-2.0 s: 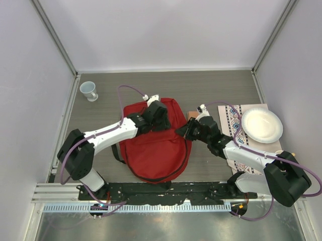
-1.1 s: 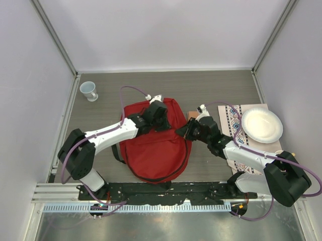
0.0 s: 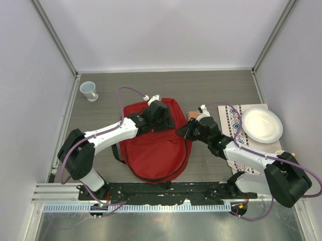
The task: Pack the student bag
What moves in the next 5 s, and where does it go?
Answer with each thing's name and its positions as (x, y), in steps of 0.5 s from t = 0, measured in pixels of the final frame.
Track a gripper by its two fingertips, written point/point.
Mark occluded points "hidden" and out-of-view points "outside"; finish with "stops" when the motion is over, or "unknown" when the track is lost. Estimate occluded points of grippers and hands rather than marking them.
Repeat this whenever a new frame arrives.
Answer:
robot's left gripper: (164, 127)/(174, 124) (168, 126)/(177, 123) (170, 127)/(172, 127) (168, 127)/(168, 127) (163, 126)/(163, 126) (161, 127)/(161, 127) (151, 126)/(152, 126) (133, 129)/(133, 129) (122, 131)/(122, 131) (112, 136)/(123, 131) (103, 137)/(120, 130)
robot's right gripper: (177, 132)/(177, 132) (177, 132)/(177, 132) (177, 133)/(177, 133) (177, 133)/(178, 133) (177, 132)/(177, 132) (177, 132)/(177, 132) (177, 132)/(177, 132) (177, 132)/(177, 132) (176, 133)/(176, 133) (175, 133)/(181, 135) (184, 124)/(195, 128)

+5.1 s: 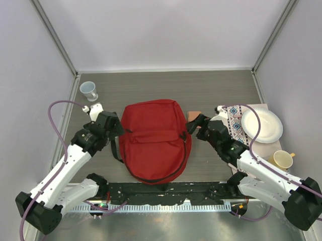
tan leather wallet: (195, 120) (195, 120) (195, 120) (195, 120) (195, 120) (193, 120) (193, 120) (185, 117) (173, 116) (162, 118) (159, 119)
robot's left gripper: (102, 136)/(119, 129) (102, 134)/(119, 125) (106, 134)/(123, 125) (109, 134)/(126, 126) (110, 133)/(127, 125) (112, 134)/(129, 126) (112, 134)/(128, 126) (116, 130)/(132, 123) (136, 120)/(148, 113) (149, 118)/(158, 111) (155, 116)/(157, 115)
robot's right gripper: (187, 124)/(200, 129) (198, 119)/(213, 125) (206, 116)/(217, 123) (199, 118)/(206, 123) (197, 118)/(202, 122) (197, 122)/(198, 122) (201, 121)/(201, 121) (208, 109)/(208, 109) (178, 117)/(178, 117) (168, 118)/(168, 118) (166, 118)/(167, 119)

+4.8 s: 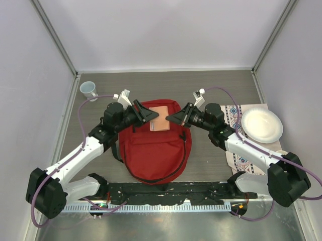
tan leather wallet: (159, 118) (159, 121) (160, 123) (169, 122) (179, 121) (189, 119) (192, 119) (193, 119) (192, 120) stops
robot's left gripper: (154, 117)/(158, 114) (155, 117)/(156, 116) (157, 118)/(158, 118) (152, 120)/(161, 118) (131, 116)/(146, 114) (141, 116)/(154, 117) (141, 121)/(154, 126) (143, 128)/(155, 134) (141, 123)/(154, 130) (139, 119)/(155, 127) (139, 126)/(154, 135)
robot's right gripper: (167, 118)/(167, 118) (166, 118)/(170, 120) (164, 121)/(167, 122) (165, 122)/(165, 123) (182, 121)/(182, 121) (195, 118)/(196, 119) (196, 119)/(197, 119) (196, 120)/(197, 120) stops

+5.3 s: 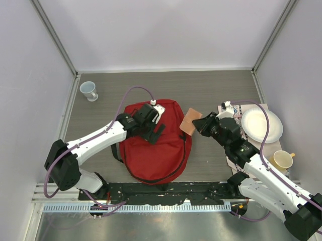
red backpack: (155, 142) (155, 142) (155, 142) (155, 142) (155, 142) (155, 142) (156, 142) (156, 142) (157, 142) (159, 141) (163, 138)
tan leather wallet: (191, 122) (190, 122) (191, 123) (190, 124) (190, 125) (190, 125) (178, 131) (162, 143) (159, 139) (166, 131) (165, 127)
robot's left gripper: (140, 130)/(155, 139) (138, 122)/(153, 131) (137, 120)/(150, 131) (140, 127)/(153, 138) (146, 129)/(150, 132) (149, 129)/(150, 129) (156, 125)/(156, 125) (156, 125)/(156, 125) (156, 125)/(156, 125) (160, 125)/(160, 125) (164, 122)/(164, 122)
robot's right gripper: (194, 122)/(195, 122) (193, 122)/(194, 122) (193, 123)/(194, 124) (193, 124)/(194, 125) (193, 124)/(194, 125) (192, 125)/(193, 125) (181, 128)/(182, 129) (166, 141)/(166, 141) (163, 137)/(163, 137) (172, 127)/(172, 128) (172, 123)/(172, 124)

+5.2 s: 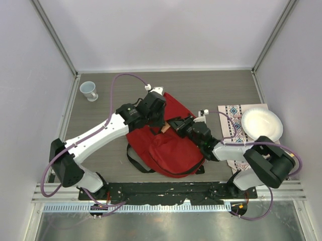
robot's left gripper: (164, 123)/(164, 123) (164, 123)/(164, 123) (162, 124)/(162, 124) (161, 123)/(161, 123) (154, 124)/(164, 124) (150, 125)/(165, 126) (154, 132)/(168, 134) (156, 137)/(171, 140) (162, 140)/(167, 141) (166, 142)/(167, 142) (167, 142)/(170, 144)
robot's right gripper: (168, 122)/(169, 122) (161, 119)/(161, 119) (158, 120)/(162, 123) (162, 124)/(163, 125) (162, 123)/(165, 124) (182, 121)/(189, 122) (175, 115)/(184, 117) (174, 117)/(184, 118) (174, 117)/(183, 118) (173, 118)/(183, 119) (177, 120)/(186, 120)

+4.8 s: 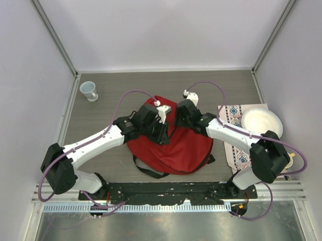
robot's left gripper: (167, 142)/(170, 143) (167, 146)/(171, 148) (168, 146)/(173, 148) (170, 147)/(171, 148) (170, 145)/(171, 145) (153, 134)/(167, 137) (129, 152)/(142, 145) (138, 146)/(149, 136) (138, 137)/(141, 132) (137, 129)/(138, 127) (140, 124)/(142, 122)
robot's right gripper: (176, 121)/(184, 121) (178, 121)/(186, 120) (179, 123)/(184, 123) (174, 125)/(182, 124) (173, 133)/(181, 132) (176, 125)/(186, 124) (177, 128)/(187, 127) (172, 131)/(182, 129) (164, 141)/(171, 137) (152, 144)/(158, 138) (151, 139)/(156, 134)

